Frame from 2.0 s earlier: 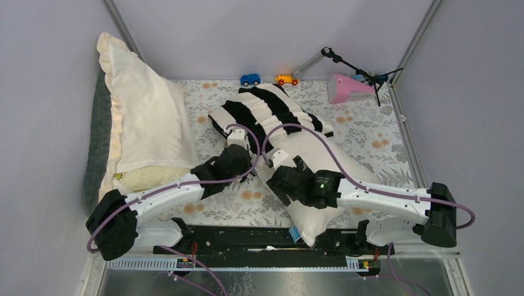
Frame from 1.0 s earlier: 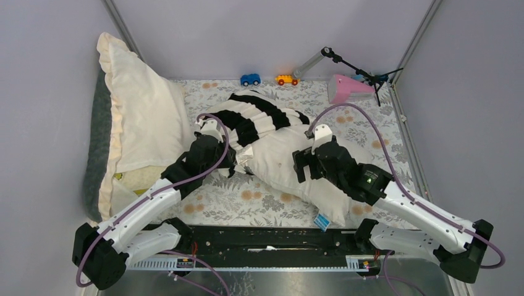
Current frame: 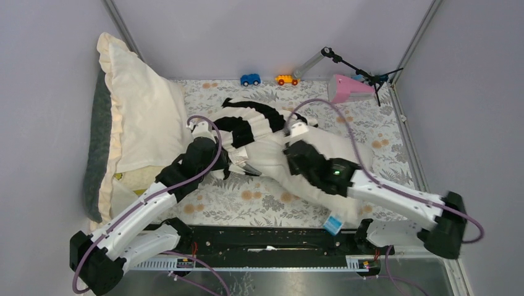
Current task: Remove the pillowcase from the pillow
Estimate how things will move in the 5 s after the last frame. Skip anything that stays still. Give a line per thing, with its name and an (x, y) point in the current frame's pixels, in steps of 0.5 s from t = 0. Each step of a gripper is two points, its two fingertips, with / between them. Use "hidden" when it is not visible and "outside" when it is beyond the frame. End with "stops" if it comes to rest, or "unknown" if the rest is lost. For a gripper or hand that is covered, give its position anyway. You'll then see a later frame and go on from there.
white pillow: (300, 156) (292, 160) (295, 150) (291, 145) (290, 143) (297, 141) (300, 141) (300, 141) (300, 141) (297, 141) (290, 144)
black and white striped pillowcase: (246, 127) (238, 135) (237, 128) (228, 124) (225, 120) (234, 116) (237, 115) (237, 113) (238, 110) (241, 105) (231, 102)
robot's left gripper: (226, 153)/(228, 153) (217, 138)/(219, 137) (206, 134)/(229, 129) (233, 169)/(251, 165) (240, 160)/(250, 158) (208, 148)/(208, 148) (238, 151)/(256, 152) (246, 153)/(266, 152) (249, 147)/(269, 147) (242, 139)/(244, 139) (238, 136)/(238, 136)
robot's right gripper: (290, 157)/(290, 157) (291, 150)/(291, 150) (287, 132)/(287, 132) (283, 126)/(283, 126) (283, 126)/(283, 126) (298, 120)/(298, 120) (299, 121)/(299, 121) (298, 121)/(298, 121) (299, 120)/(299, 120) (299, 120)/(299, 120) (294, 112)/(306, 112)

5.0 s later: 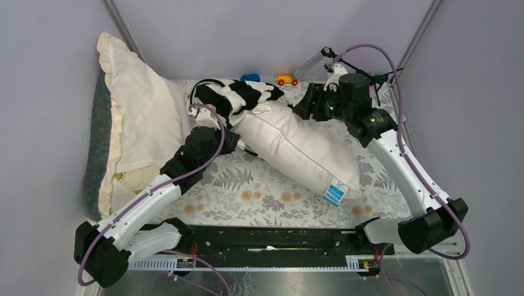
white pillow: (289, 144) (295, 141) (300, 143) (301, 146) (296, 146) (306, 127) (302, 134) (301, 135) (297, 143) (290, 148) (289, 150)
black and white striped pillowcase: (230, 101) (226, 107) (229, 113) (237, 136) (235, 133) (250, 115) (237, 120) (235, 121) (240, 126) (224, 133) (220, 133)
robot's left gripper: (238, 135)/(239, 135) (245, 136)/(245, 136) (242, 137)/(243, 137) (227, 137)/(228, 137) (212, 122)/(237, 118) (244, 147)/(267, 147) (257, 155)/(281, 152) (255, 157)/(267, 153) (228, 144)/(228, 144) (198, 151)/(199, 151) (196, 153)/(210, 141)
robot's right gripper: (293, 110)/(306, 110) (258, 143)/(279, 126) (277, 139)/(298, 128) (302, 125)/(302, 125) (289, 118)/(313, 113) (301, 130)/(327, 124) (298, 146)/(321, 143) (306, 145)/(310, 145) (315, 142)/(315, 142) (320, 141)/(320, 141) (308, 139)/(329, 140)

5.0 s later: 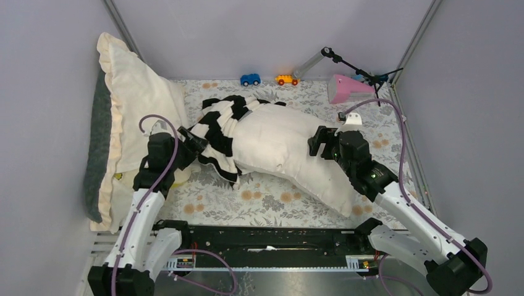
white pillow: (289, 150) (287, 158) (284, 160) (281, 162) (282, 163) (288, 162) (313, 158) (339, 155) (336, 155) (328, 155) (321, 156)
black and white striped pillowcase: (220, 133) (222, 135) (220, 135) (219, 135) (218, 135) (221, 136) (243, 140) (268, 143) (269, 140) (262, 138) (255, 137)
robot's left gripper: (195, 154)/(208, 141) (230, 142)/(255, 139) (211, 145)/(232, 137) (192, 160)/(203, 143) (201, 159)/(212, 144) (203, 159)/(216, 146) (210, 162)/(222, 149) (217, 161)/(234, 154) (255, 149)/(279, 153) (260, 149)/(284, 155) (234, 148)/(234, 148)
robot's right gripper: (309, 140)/(330, 140) (296, 145)/(319, 142) (295, 152)/(318, 149) (324, 146)/(348, 150) (286, 140)/(310, 134) (255, 166)/(276, 153) (306, 147)/(306, 147) (329, 147)/(329, 147) stops

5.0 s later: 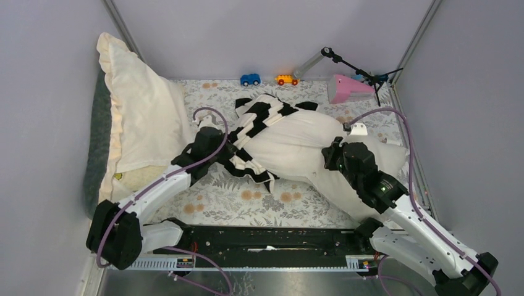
white pillow: (321, 155) (318, 157) (319, 160) (316, 164) (367, 184) (335, 176) (334, 173) (349, 142) (332, 130) (308, 143) (300, 145)
black and white striped pillowcase: (255, 137) (249, 141) (249, 145) (240, 151) (241, 161) (233, 152) (230, 135) (185, 99) (191, 92) (206, 104) (205, 104)
robot's left gripper: (234, 148)/(234, 148) (227, 154)/(228, 154) (227, 154)/(228, 154) (217, 158)/(217, 158) (186, 167)/(187, 166) (201, 151)/(202, 151) (204, 116)/(205, 115) (146, 55)/(147, 54) (189, 62)/(191, 57) (183, 104)/(195, 86) (178, 141)/(195, 129)
robot's right gripper: (325, 149)/(325, 149) (335, 151)/(335, 151) (341, 152)/(341, 152) (349, 152)/(349, 152) (380, 147)/(380, 147) (338, 145)/(338, 145) (342, 140)/(342, 140) (360, 116)/(360, 116) (335, 82)/(335, 82) (327, 100)/(347, 108) (332, 131)/(356, 134)

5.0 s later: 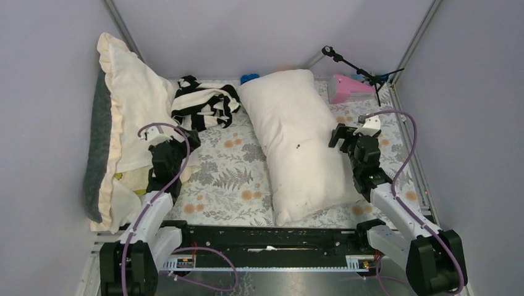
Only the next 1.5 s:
robot's left gripper: (178, 142)/(195, 131) (178, 141)/(199, 135) (182, 138)/(203, 135) (183, 138)/(205, 137)
robot's right gripper: (334, 130)/(357, 133) (345, 133)/(367, 137) stops

